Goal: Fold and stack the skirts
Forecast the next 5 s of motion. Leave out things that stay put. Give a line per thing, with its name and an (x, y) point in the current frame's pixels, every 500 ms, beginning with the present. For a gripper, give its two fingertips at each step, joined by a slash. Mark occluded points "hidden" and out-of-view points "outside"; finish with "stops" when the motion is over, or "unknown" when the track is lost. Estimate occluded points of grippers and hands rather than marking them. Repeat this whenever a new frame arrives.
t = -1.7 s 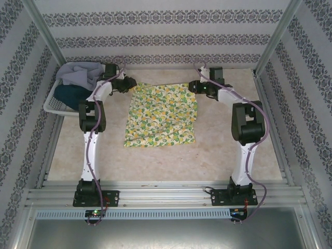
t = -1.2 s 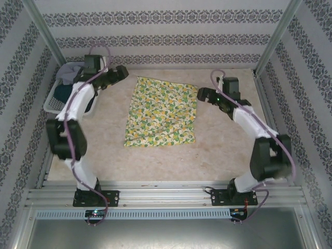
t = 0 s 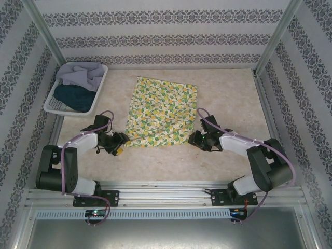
lemon print skirt: (161, 113) (161, 113) (161, 113) (162, 113) (162, 114) (164, 112) (167, 113) (170, 117) (172, 120) (173, 114) (174, 107)
robot's left gripper: (123, 150)/(129, 143) (123, 150)/(129, 143) (123, 151)/(129, 144) (124, 151)/(130, 143) (124, 150)/(132, 144) (138, 145)/(139, 144) (139, 125)/(141, 123) (136, 159)/(146, 152) (146, 158)/(150, 155) (143, 121)/(143, 120) (150, 99)/(150, 99)
robot's right gripper: (191, 142)/(196, 145) (194, 144)/(196, 145) (191, 142)/(196, 144) (195, 143)/(195, 143) (195, 143)/(195, 143) (193, 135)/(193, 135) (202, 129)/(202, 129) (200, 130)/(200, 130) (200, 133)/(200, 133) (210, 123)/(210, 123) (205, 100)/(206, 100)

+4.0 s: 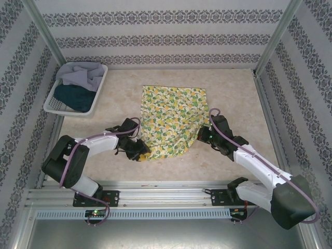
lemon print skirt: (172, 120) (173, 114) (174, 107) (173, 103) (171, 101) (168, 102) (165, 107) (164, 110) stops
robot's left gripper: (146, 158)/(150, 155) (143, 120)/(144, 120) (150, 99)/(150, 99) (150, 88)/(151, 87) (133, 86)/(146, 77) (154, 97)/(165, 88) (150, 94)/(161, 85) (143, 89)/(157, 84) (141, 125)/(156, 133) (155, 135)/(162, 152) (161, 139)/(161, 153)
robot's right gripper: (200, 133)/(200, 133) (210, 123)/(210, 123) (205, 100)/(206, 100) (203, 91)/(204, 91) (205, 86)/(218, 95) (173, 89)/(184, 96) (178, 102)/(188, 112) (175, 104)/(190, 109) (187, 119)/(198, 120) (188, 125)/(194, 126) (187, 127)/(195, 129)

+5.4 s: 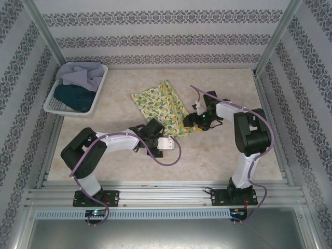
lemon print skirt: (164, 111) (164, 111) (165, 113) (167, 116) (168, 119) (164, 113) (161, 107) (164, 116) (163, 121) (158, 116) (154, 115)
robot's left gripper: (163, 142)/(162, 153) (163, 135)/(164, 150) (166, 134)/(167, 138) (167, 129)/(167, 129) (166, 131)/(167, 132) (156, 113)/(156, 113) (152, 104)/(153, 104) (157, 118)/(158, 118) (156, 116)/(156, 115) (145, 111)/(146, 110) (116, 110)/(130, 103)
robot's right gripper: (184, 127)/(193, 129) (187, 130)/(188, 130) (187, 130)/(187, 130) (189, 123)/(190, 123) (190, 122)/(190, 122) (176, 100)/(176, 101) (172, 91)/(173, 91) (182, 109)/(182, 110) (177, 103)/(177, 103) (164, 94)/(165, 95) (157, 78)/(166, 85)

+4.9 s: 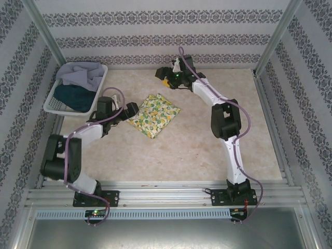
lemon print skirt: (154, 115) (154, 115) (158, 116) (185, 109) (215, 99) (222, 96) stops
lavender skirt: (81, 75) (81, 75) (81, 75) (81, 75) (81, 75) (81, 73) (82, 72) (83, 70) (103, 87) (127, 109) (151, 131)
robot's left gripper: (125, 113)/(137, 108) (136, 110)/(149, 102) (143, 121)/(153, 111) (139, 102)/(153, 95) (112, 98)/(129, 91) (92, 93)/(109, 86) (77, 77)/(93, 72) (82, 65)/(83, 65) (124, 59)/(125, 60) (156, 100)/(157, 100) (133, 121)/(140, 118)
robot's right gripper: (156, 76)/(163, 82) (151, 90)/(162, 94) (151, 98)/(160, 106) (184, 93)/(193, 105) (224, 80)/(230, 94) (230, 74)/(235, 89) (214, 64)/(224, 76) (213, 78)/(226, 89) (225, 82)/(240, 92) (187, 96)/(201, 95) (179, 124)/(191, 123)

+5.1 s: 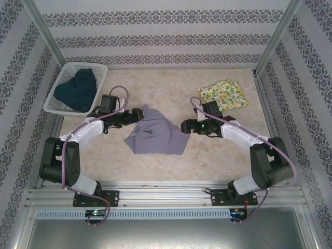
lavender skirt: (156, 135) (156, 135) (155, 113) (154, 85) (148, 83) (147, 106) (146, 118) (143, 121) (147, 124) stops
robot's left gripper: (129, 121)/(142, 116) (126, 96)/(141, 95) (146, 110)/(148, 110) (133, 79)/(133, 79) (128, 45)/(128, 45) (143, 121)/(152, 133) (131, 102)/(146, 101) (119, 126)/(133, 117) (139, 138)/(154, 130) (115, 96)/(130, 90) (118, 99)/(127, 94)
robot's right gripper: (183, 128)/(196, 129) (180, 137)/(192, 141) (184, 136)/(189, 137) (187, 92)/(187, 92) (184, 60)/(185, 60) (200, 104)/(218, 106) (161, 116)/(175, 117) (163, 118)/(177, 123) (164, 92)/(178, 96) (157, 107)/(172, 110) (157, 120)/(172, 123)

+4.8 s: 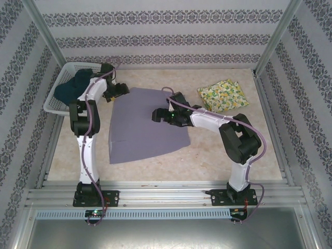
lavender skirt: (149, 125) (149, 123) (150, 123) (150, 123) (150, 122) (150, 122) (150, 122) (150, 122) (150, 121) (151, 114) (152, 107)
robot's left gripper: (114, 99)/(126, 94) (126, 98)/(128, 97) (109, 84)/(125, 83) (99, 105)/(115, 98) (102, 158)/(116, 146) (109, 170)/(116, 162) (109, 169)/(116, 161) (109, 157)/(116, 147) (111, 155)/(117, 148) (113, 144)/(113, 144) (116, 107)/(116, 106)
robot's right gripper: (154, 118)/(169, 121) (161, 124)/(176, 128) (162, 122)/(177, 128) (170, 124)/(186, 129) (188, 147)/(199, 152) (185, 146)/(194, 150) (185, 146)/(194, 150) (184, 142)/(192, 145) (185, 144)/(191, 147) (186, 142)/(187, 142) (188, 101)/(189, 101)

